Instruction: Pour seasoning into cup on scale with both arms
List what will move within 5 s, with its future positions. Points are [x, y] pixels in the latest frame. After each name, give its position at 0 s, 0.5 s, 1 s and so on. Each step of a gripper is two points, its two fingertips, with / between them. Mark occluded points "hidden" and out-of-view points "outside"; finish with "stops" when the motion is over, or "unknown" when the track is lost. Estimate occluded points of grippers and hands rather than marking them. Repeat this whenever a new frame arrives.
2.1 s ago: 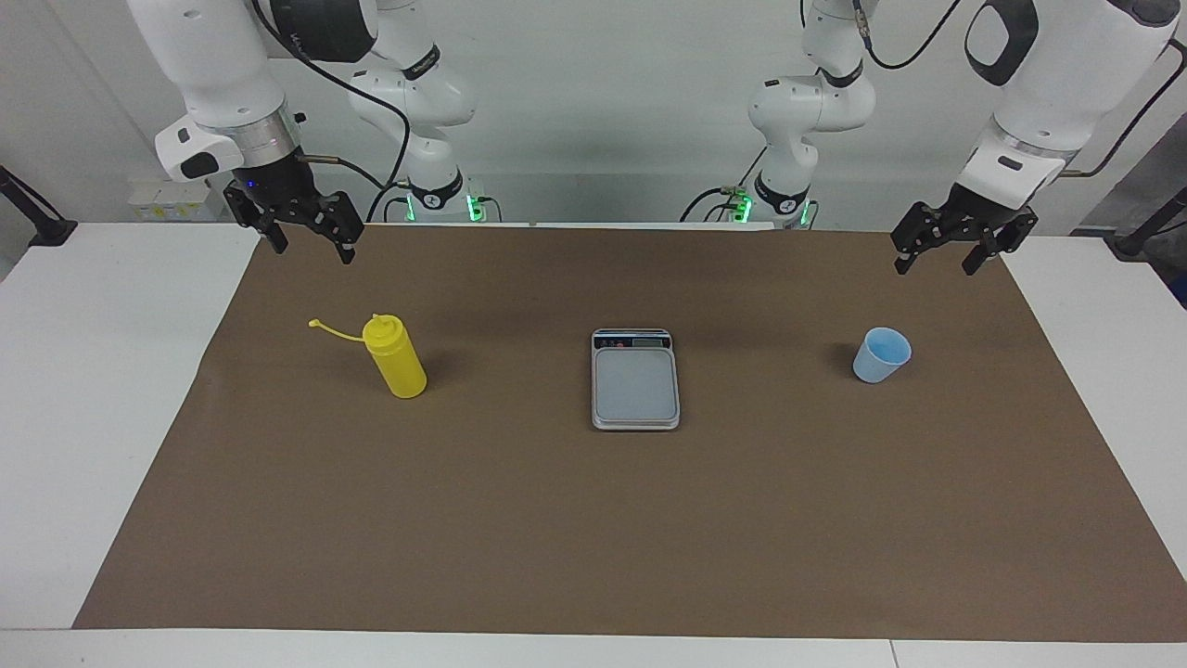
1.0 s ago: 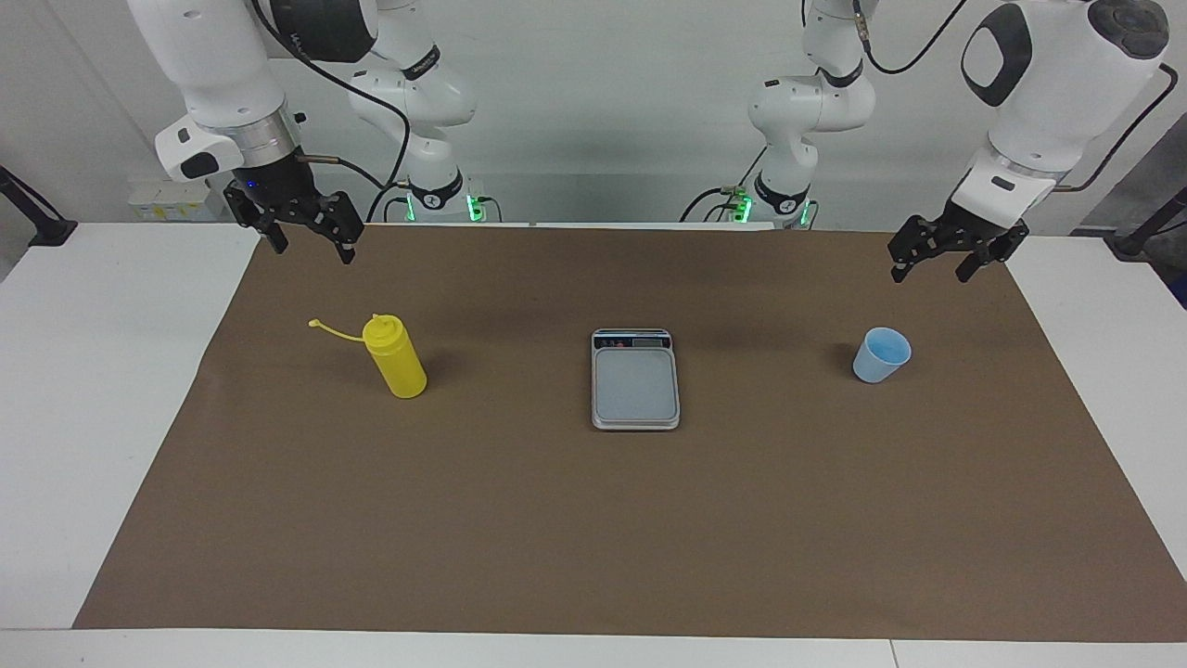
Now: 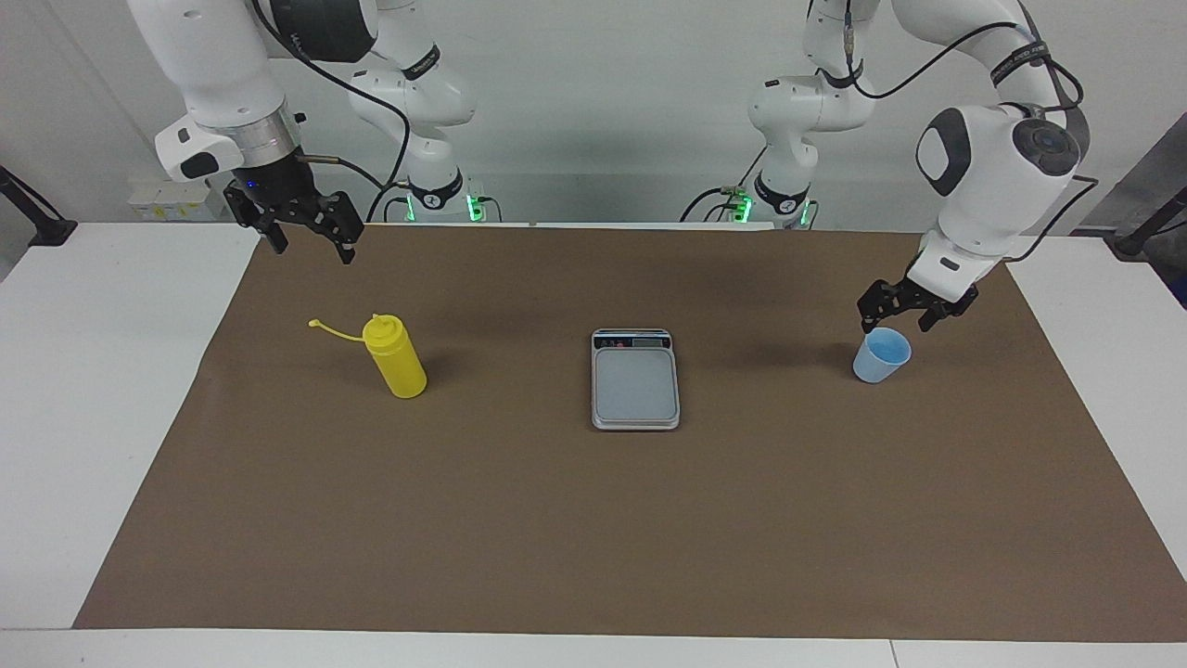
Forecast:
blue plastic cup: [881, 354] [881, 354] [881, 354] [881, 354] [881, 355] [881, 357] [881, 358] [884, 363] [883, 365] [856, 366] [809, 362]
robot's left gripper: [870, 328]/[924, 326] [857, 354]/[906, 351] [847, 358]/[894, 356] [843, 361]/[888, 358] [845, 364]/[882, 361] [855, 364]/[884, 362] [861, 365]/[874, 364] [867, 365]/[870, 364] [865, 365]/[868, 365] [845, 368]/[847, 367] [792, 364]/[794, 364]

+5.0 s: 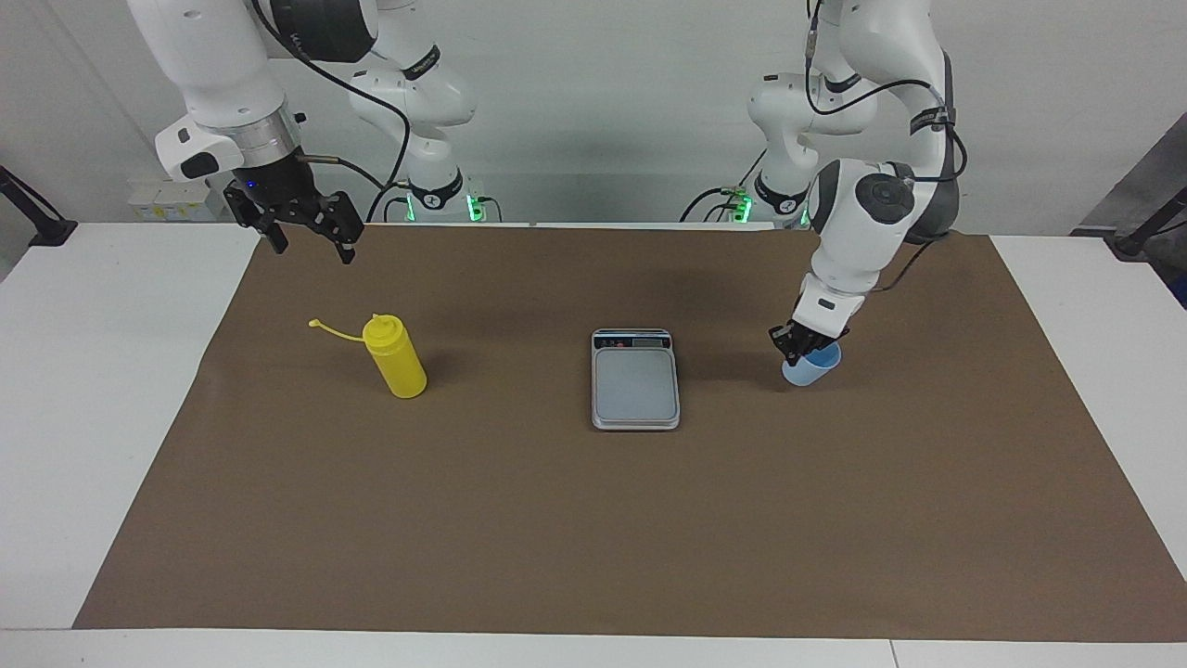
blue plastic cup: [810, 362] [760, 360] [689, 372] [664, 367] [657, 364] stops
robot's left gripper: [793, 365]/[795, 364] [742, 363]/[744, 362] [669, 378]/[671, 377] [641, 372]/[643, 371] [634, 371]/[636, 370] [635, 373]/[637, 372] [629, 384]/[652, 375] [637, 364]/[662, 353] [690, 330]/[718, 320] [821, 320]/[853, 319] [901, 320]/[933, 323]
robot's right gripper: [284, 248]/[346, 258] [284, 248]/[346, 258] [284, 248]/[346, 258] [284, 248]/[346, 258] [284, 248]/[346, 258] [284, 248]/[346, 258] [284, 248]/[346, 258] [284, 250]/[349, 257] [281, 271]/[343, 262] [280, 291]/[336, 270] [298, 315]/[348, 287]

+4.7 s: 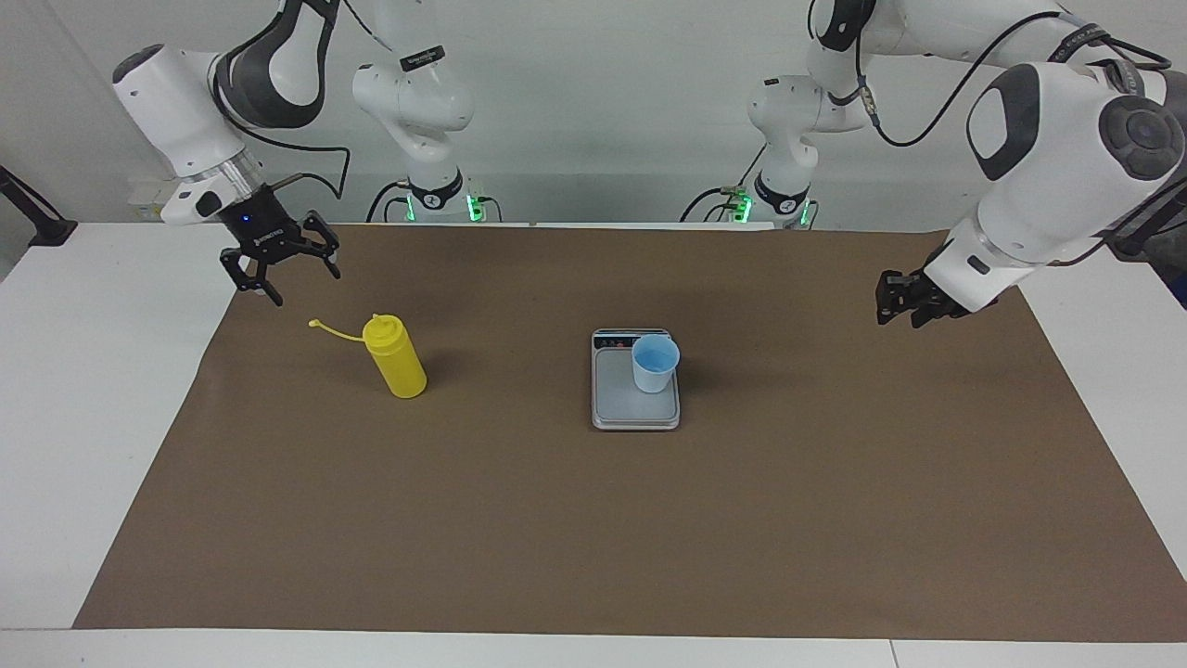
yellow squeeze bottle: [395, 356] [395, 356] [396, 356] [397, 357] [400, 357] [401, 356] [404, 364] [409, 372] [458, 369] [505, 365] [542, 360]
robot's left gripper: [880, 319]/[912, 321] [896, 322]/[931, 325] [895, 311]/[934, 314] [894, 279]/[958, 285] [893, 279]/[956, 284] stops
robot's right gripper: [282, 301]/[336, 277] [311, 326]/[358, 295] [335, 360]/[376, 325] [372, 375]/[410, 339] [384, 385]/[422, 349] [392, 387]/[428, 350] [399, 389]/[423, 365] [414, 397]/[436, 375] [454, 397]/[476, 374] [503, 392]/[523, 370] [532, 383]/[549, 363]

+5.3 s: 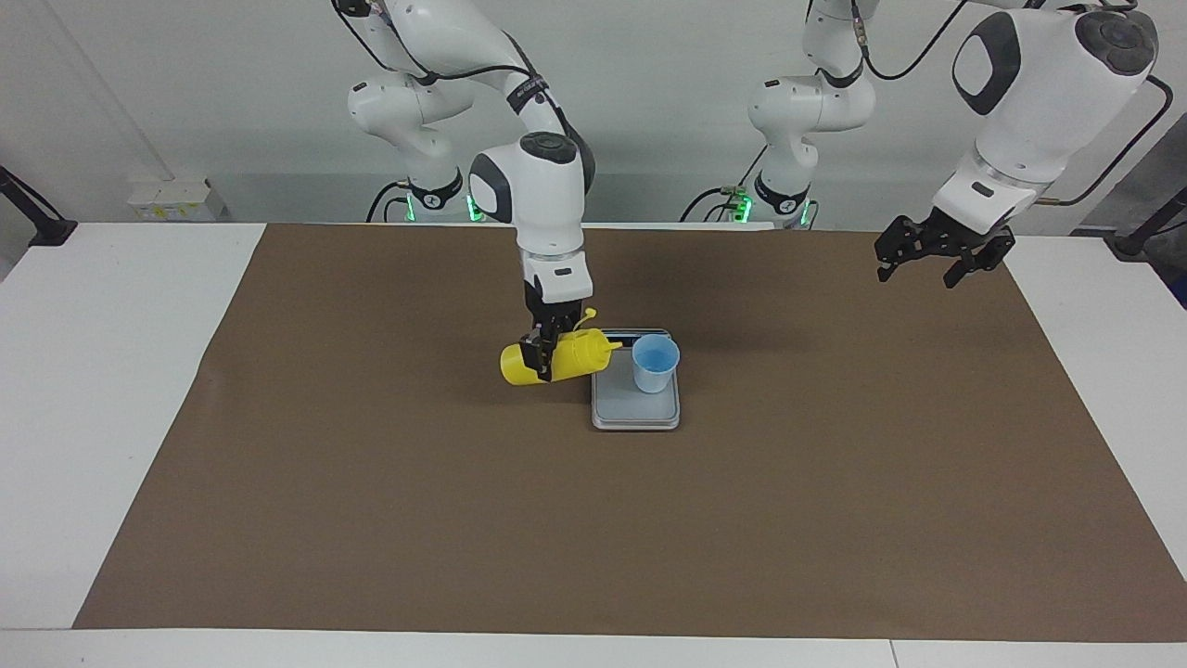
yellow squeeze bottle: [558, 358] [566, 355] [572, 356] [574, 353] [577, 346] [577, 344] [577, 343] [578, 337] [560, 310] [536, 297] [495, 305]
robot's right gripper: [545, 380]/[560, 362] [554, 374]/[563, 361] [563, 377]/[566, 367] [562, 373]/[561, 366] [572, 361]/[566, 357] [571, 359]/[563, 357] [571, 358]/[563, 356] [569, 353]/[565, 352] [544, 325]/[551, 323] [520, 311]/[536, 304] [477, 325]/[498, 312]

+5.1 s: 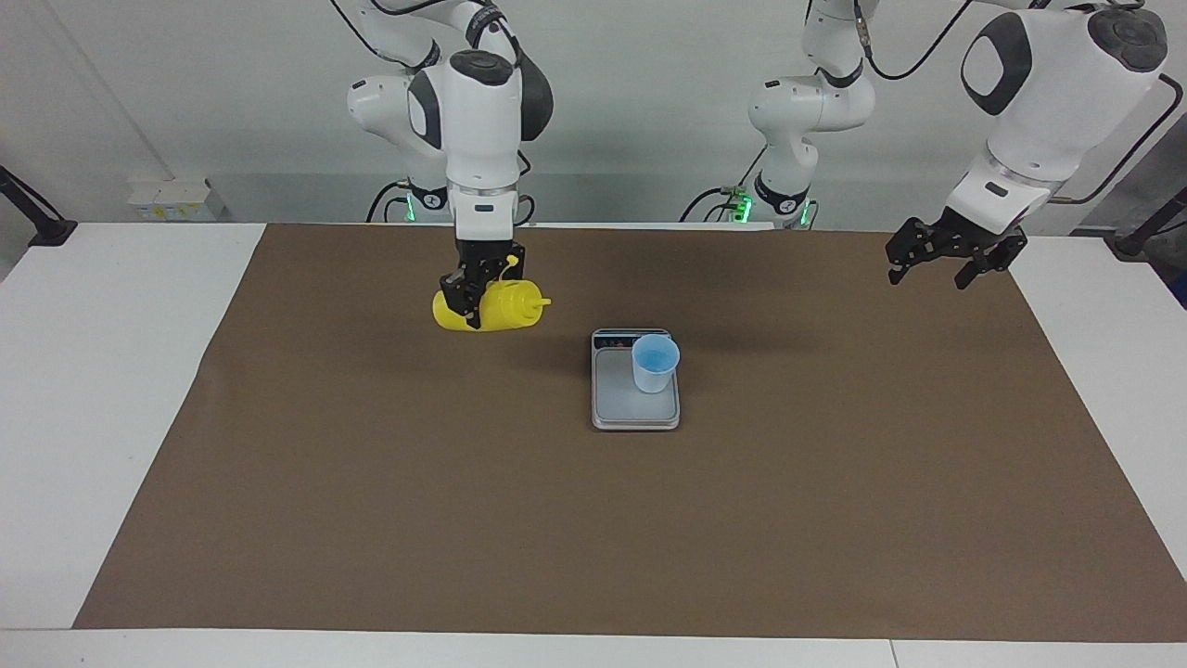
yellow squeeze bottle: [490, 306] [460, 324] [433, 340] [425, 349] [415, 362] [410, 364] [405, 363] stops
robot's right gripper: [475, 327]/[496, 313] [448, 352]/[470, 333] [435, 367]/[454, 345] [428, 376]/[446, 355] [419, 387]/[437, 367] [409, 392]/[438, 358] [389, 392]/[426, 353] [354, 378]/[389, 341] [310, 363]/[344, 324] [246, 342]/[296, 304] [274, 312]/[335, 283]

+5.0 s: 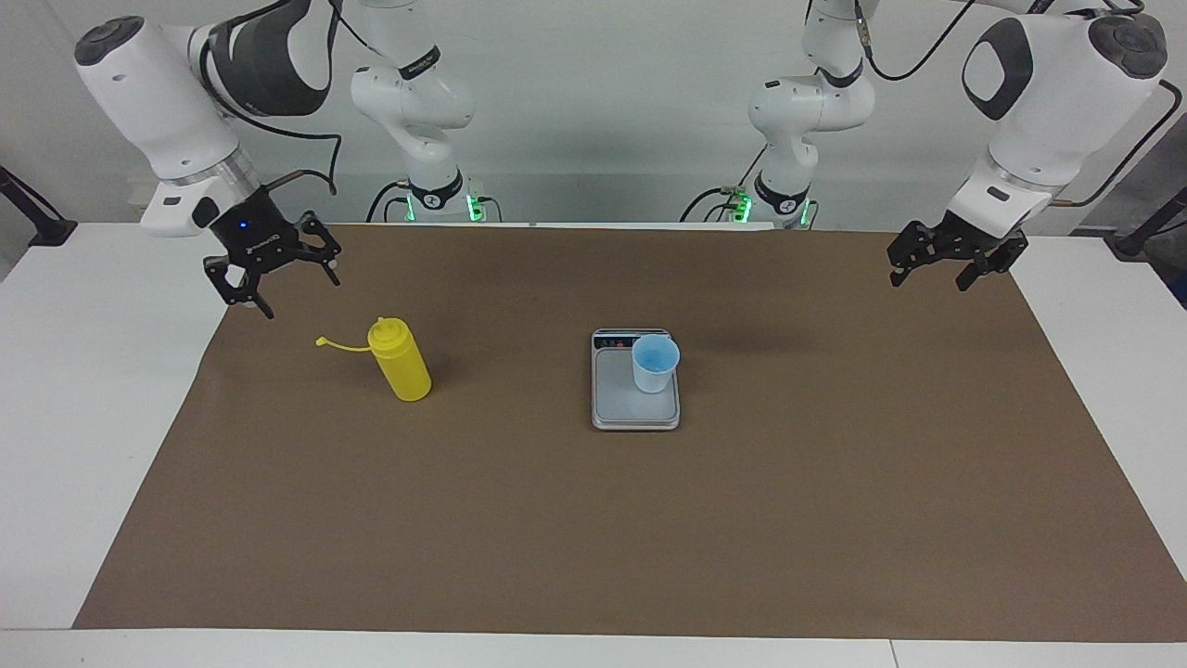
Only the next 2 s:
robot's right gripper: [272, 313]/[334, 284] [288, 277]/[357, 271] [272, 262]/[340, 268] [280, 264]/[346, 271] [286, 265]/[351, 273]

